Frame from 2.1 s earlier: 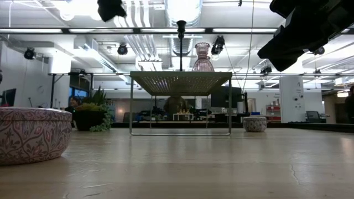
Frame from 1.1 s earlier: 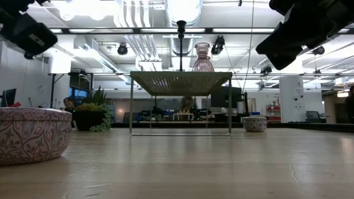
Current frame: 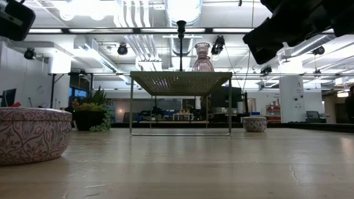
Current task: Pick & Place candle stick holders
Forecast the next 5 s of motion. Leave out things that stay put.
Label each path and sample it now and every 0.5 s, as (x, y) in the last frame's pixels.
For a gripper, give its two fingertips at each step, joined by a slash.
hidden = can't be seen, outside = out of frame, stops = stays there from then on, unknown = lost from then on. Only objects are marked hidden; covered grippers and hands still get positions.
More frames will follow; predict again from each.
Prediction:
robot's right gripper: (244, 40)/(244, 40) (229, 52)/(229, 52) stops

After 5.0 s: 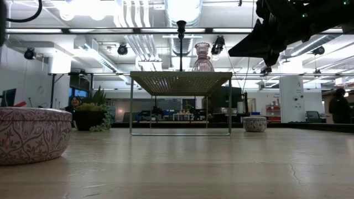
black metal candlestick: hidden hidden (86, 20) (135, 25) (157, 25) (166, 31) (175, 36) (181, 39) stops
robot's left gripper: outside outside outside outside (160, 2)/(160, 2) (174, 26)/(174, 25) (184, 35)/(184, 34) (186, 38)/(187, 38) (186, 39)/(187, 38) (186, 40)/(186, 40) (185, 44)/(186, 42)

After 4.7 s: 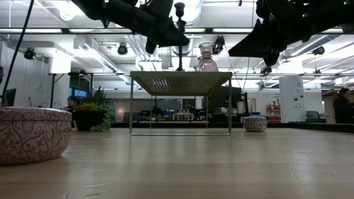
robot's left gripper: (185, 42)/(186, 41) (184, 43)/(186, 41) (179, 42)/(183, 37) (158, 40)/(160, 33) (130, 44)/(125, 33) (127, 54)/(124, 39) (71, 75)/(62, 53) (50, 90)/(42, 74) (48, 101)/(37, 87) (41, 115)/(28, 110) (40, 127)/(25, 127)

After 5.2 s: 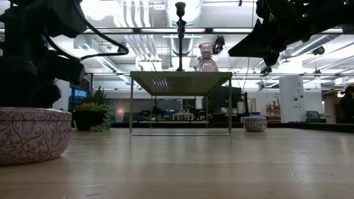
grey patterned candle tin: hidden hidden hidden (65, 91) (108, 65) (136, 60) (150, 69) hidden hidden hidden hidden
robot's left gripper: (38, 129)/(22, 129) (40, 127)/(27, 126) (43, 122)/(27, 120) (74, 88)/(65, 82) (118, 62)/(119, 54) (133, 63)/(142, 58) (144, 70)/(157, 66) (148, 78)/(161, 74) (148, 80)/(161, 76) (151, 82)/(163, 77) (151, 84)/(164, 80)

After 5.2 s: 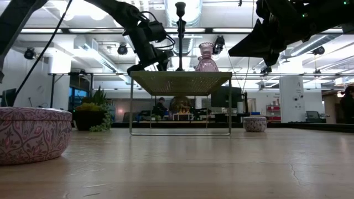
robot's left gripper: (151, 85)/(163, 80) (150, 84)/(164, 80) (149, 79)/(163, 74) (131, 66)/(144, 60) (108, 60)/(118, 49) (109, 56)/(106, 26) (86, 62)/(69, 22) (58, 83)/(11, 40) (57, 107)/outside (48, 127)/outside (62, 130)/outside

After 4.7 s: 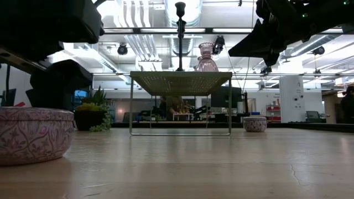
pink floral candle tin: (32, 136) (35, 136) (38, 135) (44, 135) (74, 103) (103, 70) (136, 44) (150, 61) hidden hidden hidden
robot's left gripper: (54, 133)/outside (62, 137)/outside (66, 138)/(9, 137) (69, 136)/(22, 135) (66, 134)/(20, 134) (90, 80)/(69, 64) (140, 50)/(142, 41) (148, 65)/(155, 59) (155, 78)/(164, 74) (156, 81)/(166, 78) (156, 81)/(166, 77)

